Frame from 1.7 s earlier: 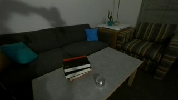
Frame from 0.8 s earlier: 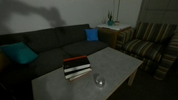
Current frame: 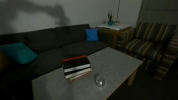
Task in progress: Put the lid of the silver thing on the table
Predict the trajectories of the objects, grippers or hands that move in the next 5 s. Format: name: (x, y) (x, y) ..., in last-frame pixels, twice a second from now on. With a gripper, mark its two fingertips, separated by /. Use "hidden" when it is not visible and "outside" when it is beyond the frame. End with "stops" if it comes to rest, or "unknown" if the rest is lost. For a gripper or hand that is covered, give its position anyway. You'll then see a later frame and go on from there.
gripper: outside outside outside (109, 20)/(94, 18) (105, 36)/(92, 32) (104, 37)/(91, 33) (97, 55)/(86, 50) (95, 60)/(84, 55) (97, 61)/(87, 56) (99, 67)/(89, 62) (99, 73)/(90, 67)

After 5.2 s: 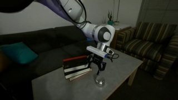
gripper: (98, 74)/(89, 69) (98, 74)/(90, 68) (102, 77)/(95, 72) (102, 83)/(96, 76) (105, 85)/(98, 77) (108, 81)/(101, 74) (107, 79)/(101, 72) (106, 81)/(99, 73) (103, 82)/(97, 75) stops

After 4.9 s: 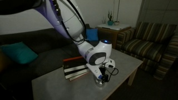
gripper: (103, 82)/(97, 75) (105, 80)/(99, 73) (108, 76)/(101, 70) (103, 80)/(95, 74) (103, 79)/(95, 73) (101, 83)/(93, 77) (99, 85)/(90, 80) (104, 85)/(95, 81) (104, 84)/(95, 79) (107, 81)/(98, 77) (105, 79)/(97, 75)

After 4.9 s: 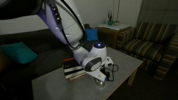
silver lid: (100, 79) (100, 79) (100, 79) (100, 79) (100, 79) (100, 80) (99, 81) (99, 81) (99, 80) (96, 78) (88, 75)
gripper: (106, 79)/(97, 75) (106, 81)/(97, 77) (106, 81)/(97, 77) (105, 80)/(98, 77) (105, 80)/(98, 77) (104, 81)/(97, 78) (103, 83)/(96, 80) (103, 83)/(96, 80) (103, 80)/(96, 77) (101, 78)/(94, 75) (91, 75)/(85, 73)

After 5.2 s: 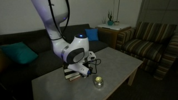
silver lid: (84, 75) (83, 76) (79, 82) (79, 84) (80, 84) (83, 84) (85, 84) stops
gripper: (88, 75)/(81, 73) (87, 76)/(80, 74) (83, 82)/(76, 79) (81, 86)/(76, 81) (82, 86)/(79, 80) (86, 87)/(84, 80) (89, 89)/(88, 83) (87, 87)/(85, 81) (88, 87)/(84, 79) (87, 86)/(84, 78) (86, 86)/(82, 79)

